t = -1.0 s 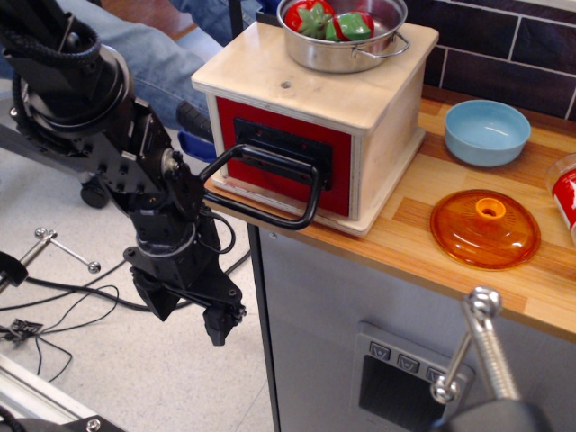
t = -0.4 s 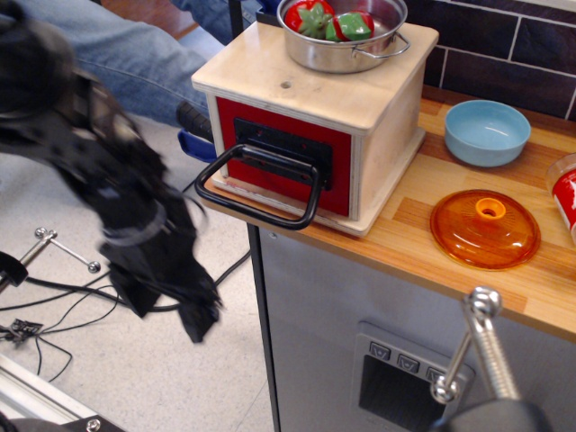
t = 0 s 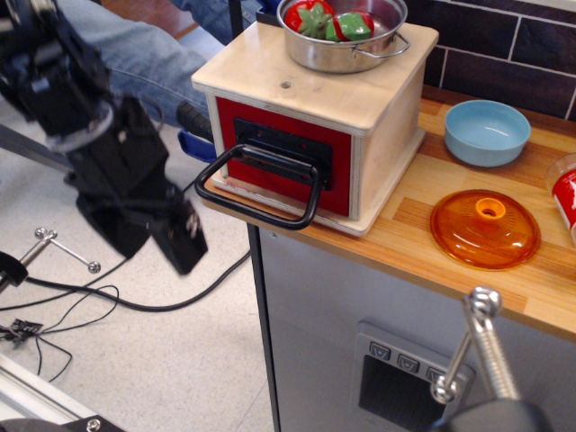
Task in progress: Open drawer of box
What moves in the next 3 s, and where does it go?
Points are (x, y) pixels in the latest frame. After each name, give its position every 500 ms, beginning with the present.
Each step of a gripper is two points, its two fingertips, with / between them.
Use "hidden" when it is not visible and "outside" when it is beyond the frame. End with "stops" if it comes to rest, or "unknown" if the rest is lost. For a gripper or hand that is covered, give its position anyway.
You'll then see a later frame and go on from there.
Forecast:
red-fronted wooden drawer with black handle: (290, 155) (290, 155) (290, 155) (290, 155) (287, 159) (269, 181) (245, 210)
green ball: hidden hidden hidden hidden hidden (277, 136) (259, 157)
black robot gripper: (128, 257)/(184, 274) (181, 212)/(245, 222) (210, 203)/(277, 216) (220, 203)/(287, 219) (224, 211)/(287, 228) (196, 247)/(259, 267) (163, 281)/(223, 306)

